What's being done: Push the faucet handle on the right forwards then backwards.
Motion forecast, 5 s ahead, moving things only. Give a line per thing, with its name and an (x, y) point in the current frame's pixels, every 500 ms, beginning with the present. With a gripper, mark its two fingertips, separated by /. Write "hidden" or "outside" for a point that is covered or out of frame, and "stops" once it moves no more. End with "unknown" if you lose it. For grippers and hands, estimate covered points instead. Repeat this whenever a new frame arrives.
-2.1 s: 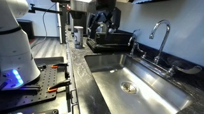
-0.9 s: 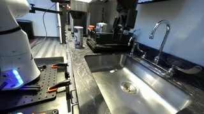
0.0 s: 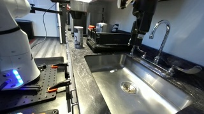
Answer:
gripper: (138, 46)/(132, 45) (135, 48)/(138, 46) (146, 53)/(154, 51) (162, 54)/(171, 51) (164, 54)/(173, 50) (169, 58)/(178, 54) (179, 60)/(189, 55) (188, 67)/(197, 60) (192, 72)/(201, 64) (193, 74)/(199, 69) (197, 70)/(199, 69)

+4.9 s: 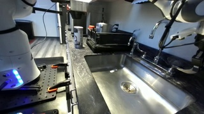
chrome faucet lever handle: (187, 70) (186, 70) (186, 70) (185, 70) (184, 69) (183, 69) stops
gripper: (196, 71)/(199, 69) (197, 70)/(199, 69) (197, 70)/(198, 69) (195, 70)/(197, 69) (193, 69)/(195, 69) (192, 69)/(194, 68) stops

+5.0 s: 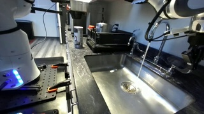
gripper: (191, 69)/(193, 68) (191, 69)/(194, 68) (192, 69)/(194, 69) (195, 68)/(197, 67) (203, 62)/outside outside outside (195, 41)/(199, 35) (180, 36)/(177, 32) (178, 37)/(174, 34) (179, 38)/(174, 34)

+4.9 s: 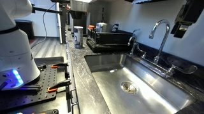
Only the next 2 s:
gripper: (178, 38)/(174, 34) (174, 34)/(166, 31) (153, 30)/(145, 26) (132, 26)/(124, 23) (121, 25)/(113, 22)

